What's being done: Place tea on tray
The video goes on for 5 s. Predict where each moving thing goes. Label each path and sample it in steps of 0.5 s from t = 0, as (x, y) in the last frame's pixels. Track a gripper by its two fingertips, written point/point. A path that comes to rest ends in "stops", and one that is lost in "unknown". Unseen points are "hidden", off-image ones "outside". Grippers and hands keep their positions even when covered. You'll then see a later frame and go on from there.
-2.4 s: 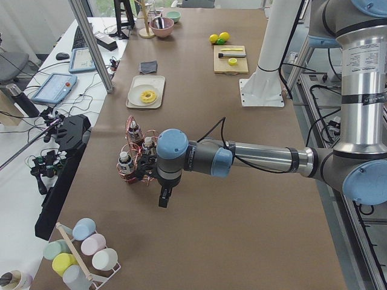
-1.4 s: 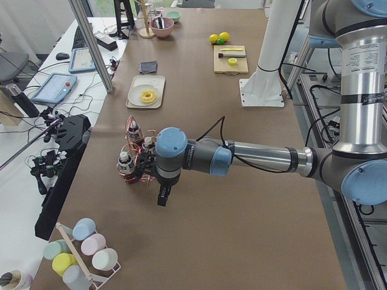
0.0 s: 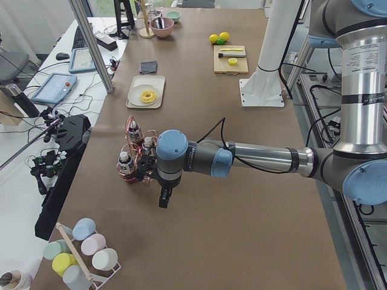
robot's left gripper: (165, 204)/(171, 182) (165, 204)/(171, 182) (164, 204)/(171, 183) (163, 201)/(169, 180) (161, 182)/(169, 163) (160, 153)/(166, 135) (157, 129)/(163, 111) (155, 129)/(162, 113) (152, 137)/(162, 122) (158, 143)/(164, 128) (157, 140)/(162, 126)

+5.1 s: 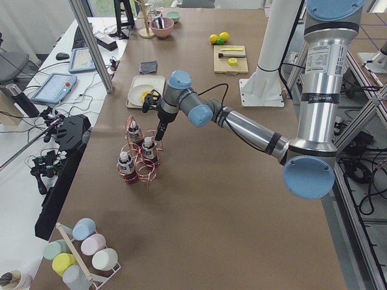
tea bottle with white cap: (149, 151) (149, 151) (149, 151) (149, 150) (148, 148) (147, 145) (144, 141) (143, 132) (158, 121) (173, 111) (183, 99)
robot's left gripper: (154, 141)/(160, 127) (148, 143)/(154, 130) (146, 143)/(152, 131) (145, 145)/(152, 134) (146, 145)/(150, 139) (145, 142)/(147, 137) (139, 131)/(142, 126) (135, 119)/(138, 113) (152, 111)/(155, 106) (173, 104)/(174, 98) (181, 81)/(182, 77)

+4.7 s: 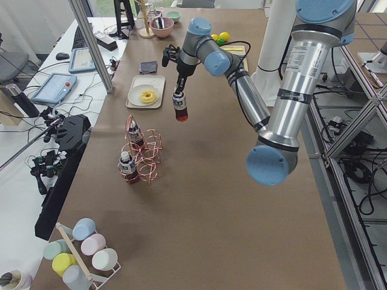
tea bottle with white cap: (180, 106) (185, 93) (189, 85) (194, 77) (196, 79) (196, 81) (197, 81) (197, 81) (197, 82) (197, 82) hidden
robot's left gripper: (177, 94)/(178, 89) (185, 74)/(186, 70) (189, 63)/(189, 60) (192, 63)/(192, 60) (195, 67)/(195, 64) (196, 71)/(196, 67) (195, 69)/(196, 62) (191, 71)/(194, 62) (181, 85)/(185, 76) (169, 99)/(174, 89) (164, 117)/(170, 107)
robot's right gripper: outside outside outside outside outside outside outside outside (179, 0)/outside (176, 9)/(176, 5) (175, 21)/(175, 16)

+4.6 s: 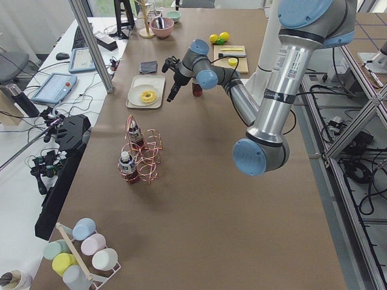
tea bottle with white cap: (197, 82) hidden hidden (197, 82) (197, 82) (197, 82) (197, 82) (197, 82) (197, 82) (188, 75) (177, 67)
robot's left gripper: (168, 101)/(173, 91) (164, 124)/(171, 113) (165, 159)/(173, 145) (161, 177)/(171, 160) (160, 184)/(169, 166) stops
robot's right gripper: (175, 11)/(176, 7) (175, 24)/(175, 19) (182, 34)/(182, 29) (191, 44)/(192, 37) (196, 57)/(196, 48) (197, 63)/(197, 54) (196, 68)/(195, 59) (196, 70)/(196, 62) (197, 71)/(197, 65) (195, 68)/(195, 65) (181, 55)/(182, 52)

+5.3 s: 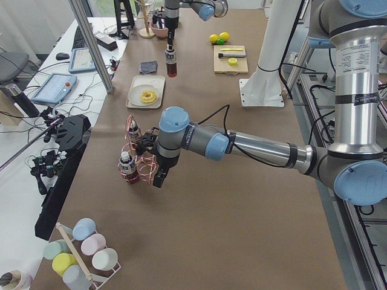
tea bottle with white cap: (171, 62) (152, 62) (149, 65) (148, 68) stops
robot's left gripper: (159, 186)/(168, 168) (157, 185)/(167, 167) (153, 185)/(163, 168) (149, 186)/(159, 169) (148, 185)/(158, 168) (148, 185)/(158, 168) (146, 183)/(156, 166) (145, 182)/(156, 165) (146, 183)/(156, 166) (146, 185)/(156, 168) (147, 188)/(157, 170)
robot's right gripper: (170, 50)/(170, 47) (149, 50)/(150, 48) (144, 53)/(145, 50) (144, 56)/(145, 53) (145, 60)/(146, 57) (145, 60)/(146, 54) (155, 47)/(156, 39) (170, 31)/(171, 22) (173, 12)/(172, 5) (181, 2)/outside (188, 2)/outside

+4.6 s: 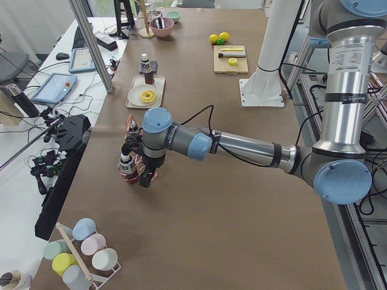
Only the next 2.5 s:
robot's left gripper: (146, 186)/(157, 168) (148, 188)/(157, 170) (149, 190)/(159, 172) (156, 201)/(165, 182) stops

